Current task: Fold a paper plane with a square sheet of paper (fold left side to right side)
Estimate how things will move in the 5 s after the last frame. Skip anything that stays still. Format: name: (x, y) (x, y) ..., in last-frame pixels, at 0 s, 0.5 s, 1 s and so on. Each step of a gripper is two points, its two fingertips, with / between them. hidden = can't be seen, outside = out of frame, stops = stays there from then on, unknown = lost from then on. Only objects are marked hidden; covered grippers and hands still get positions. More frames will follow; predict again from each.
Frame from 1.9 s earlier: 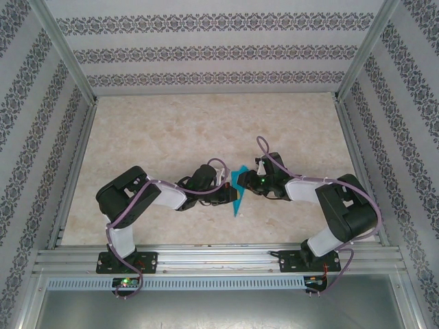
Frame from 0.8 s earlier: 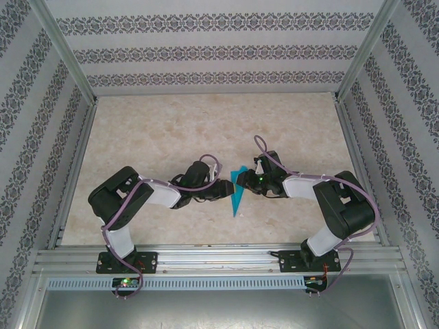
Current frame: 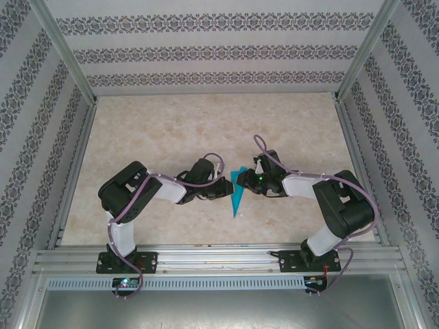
robot's right gripper: (237, 183)/(243, 186) (237, 183)/(243, 186) (237, 182)/(243, 186) (237, 182)/(243, 185) (238, 182)/(244, 185) (247, 177)/(251, 179) (244, 177)/(244, 177) (241, 182)/(241, 182) stops

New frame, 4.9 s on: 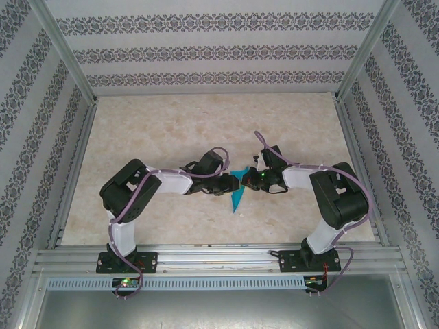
robot's left gripper: (232, 189)/(238, 188) (219, 180)/(227, 178) (230, 186)/(231, 186) (236, 192)/(238, 191) (239, 194)/(240, 193) (241, 201)/(242, 200) (241, 204)/(242, 204) (241, 206)/(242, 206) (240, 208)/(241, 207) (233, 214)/(233, 214) (233, 215)/(233, 215)
robot's right gripper: (242, 184)/(242, 184) (242, 184)/(242, 184) (242, 184)/(242, 185) (242, 184)/(242, 185) (242, 184)/(242, 185) (241, 184)/(242, 185) (241, 184)/(242, 185) (241, 184)/(241, 184) (249, 173)/(250, 173) (241, 190)/(242, 190) (235, 193)/(235, 193)

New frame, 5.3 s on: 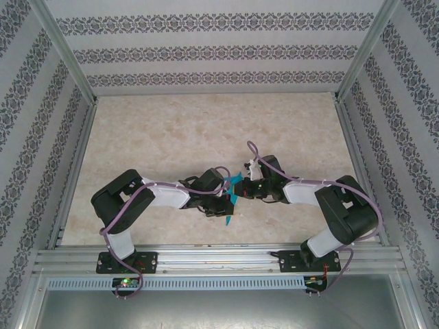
robot's right gripper: (232, 192)/(233, 192) (232, 191)/(233, 191) (234, 192)/(234, 192) (237, 188)/(237, 188) (241, 182)/(241, 182) (246, 173)/(246, 173) (247, 174)/(247, 174) (233, 195)/(233, 195) stops

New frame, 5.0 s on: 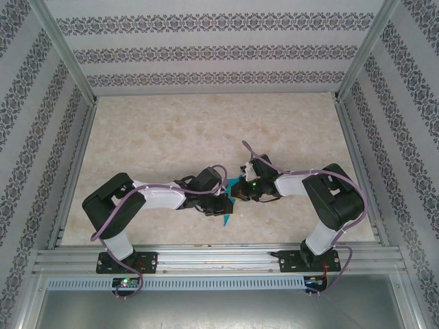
robot's left gripper: (231, 213)/(233, 213) (232, 213)/(233, 213) (229, 221)/(230, 220) (230, 221)/(231, 221) (230, 223)/(231, 222) (230, 224)/(231, 223) (227, 230)/(228, 230) (230, 220)/(231, 220) (234, 213)/(235, 212) (233, 213)/(233, 213) (232, 216)/(233, 216)

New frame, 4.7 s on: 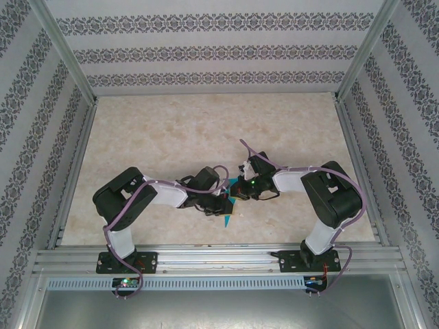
robot's left gripper: (233, 214)/(233, 214) (231, 220)/(231, 220) (230, 224)/(230, 224) (227, 228)/(228, 228) (228, 215)/(229, 215) stops

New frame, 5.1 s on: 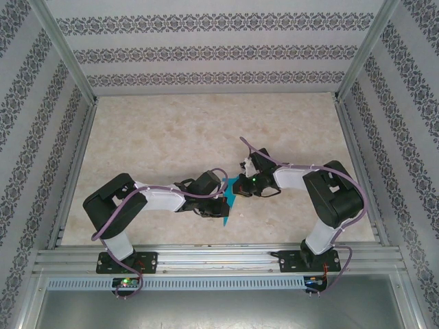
robot's right gripper: (233, 192)/(233, 193) (237, 184)/(237, 184) (242, 176)/(242, 176) (242, 174)/(242, 174) (248, 164)/(249, 165) (230, 189)/(231, 189) stops

